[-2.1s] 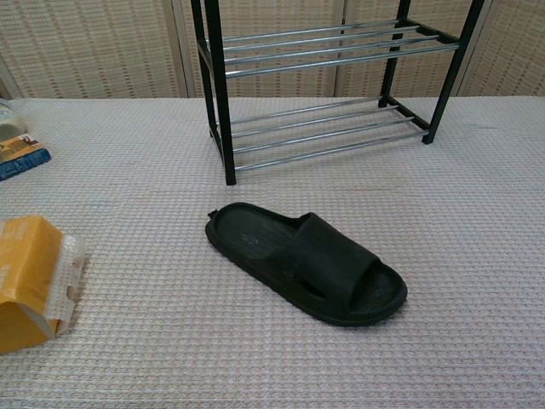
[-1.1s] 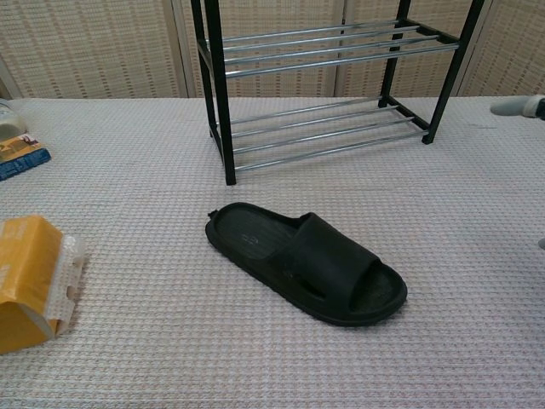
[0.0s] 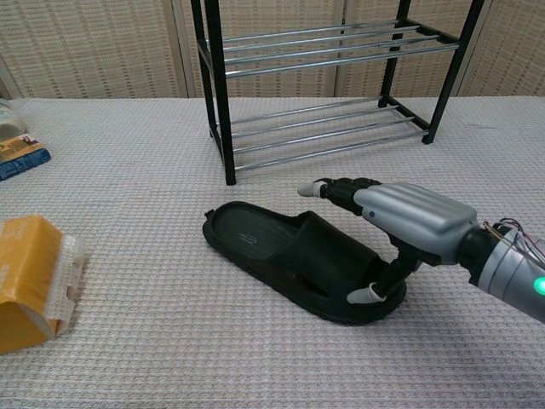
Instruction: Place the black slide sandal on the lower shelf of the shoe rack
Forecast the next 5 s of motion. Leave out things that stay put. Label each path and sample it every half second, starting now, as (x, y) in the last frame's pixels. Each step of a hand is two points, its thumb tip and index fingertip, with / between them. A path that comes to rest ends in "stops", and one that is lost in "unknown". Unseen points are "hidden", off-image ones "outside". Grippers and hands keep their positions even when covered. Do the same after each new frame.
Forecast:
black slide sandal: (303, 262) (299, 242) (301, 241) (301, 241) (336, 247) (364, 234) (364, 234) (363, 235) (347, 257) (345, 276) (344, 274)
right robot hand: (348, 298)/(298, 192) (370, 247)/(330, 150) (351, 248)/(302, 164) (314, 272)/(252, 211) (375, 269)/(312, 214) (422, 222)/(366, 161) (475, 194)/(425, 148) (449, 185)/(397, 168) (389, 186)/(336, 176) (355, 227)/(289, 212) (367, 296)/(281, 276)

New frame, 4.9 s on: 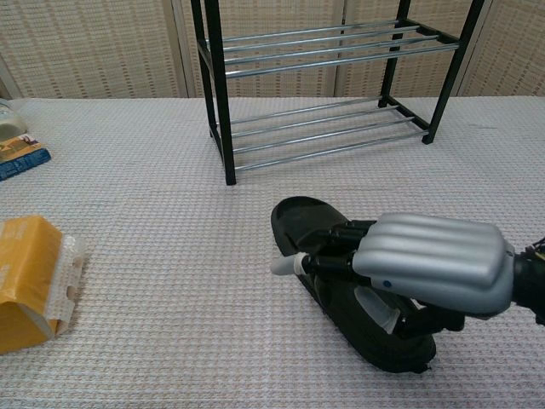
black slide sandal: (345, 276) (338, 265) (339, 253) (339, 253) (338, 253) (329, 251) (321, 247) (324, 236) (336, 215) (368, 165) (351, 129)
right robot hand: (358, 290)/(272, 269) (404, 322)/(319, 305) (439, 239)/(369, 222) (436, 253)/(366, 190) (410, 261)/(346, 186) (386, 256)/(332, 192) (377, 252)/(330, 199) (380, 242)/(341, 200) (394, 225)/(365, 191) (425, 185)/(401, 149) (398, 151)/(383, 122)

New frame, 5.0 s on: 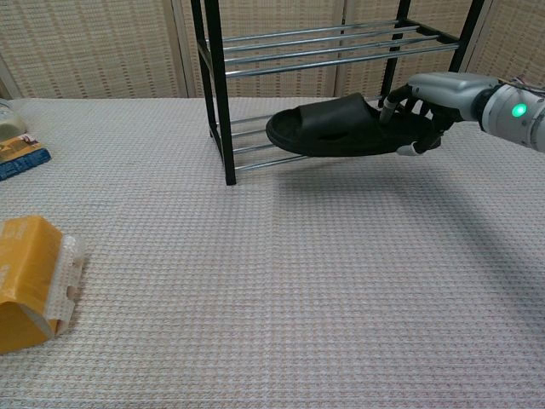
black slide sandal: (351, 129) (347, 115) (335, 108) (324, 122) (320, 128) (320, 128) (315, 127) (306, 125) (302, 124) (304, 122) (313, 118)
right robot hand: (398, 151)/(383, 122) (381, 138)/(378, 112) (364, 130)/(362, 101) (353, 141)/(350, 90) (374, 142)/(362, 91) (399, 140)/(379, 103) (394, 149)/(372, 110) (385, 154)/(356, 114) (381, 151)/(351, 110) (377, 160)/(348, 122) (380, 173)/(345, 132)

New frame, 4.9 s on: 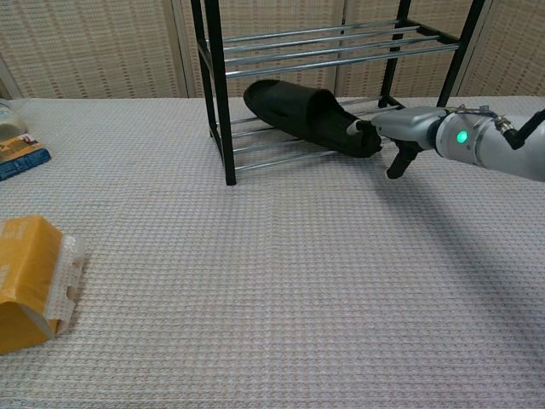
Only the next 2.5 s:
black slide sandal: (309, 118) (330, 118) stops
right robot hand: (383, 172)/(348, 131) (370, 178)/(332, 135) (369, 166)/(340, 129) (386, 154)/(352, 110) (442, 135)/(409, 81) outside

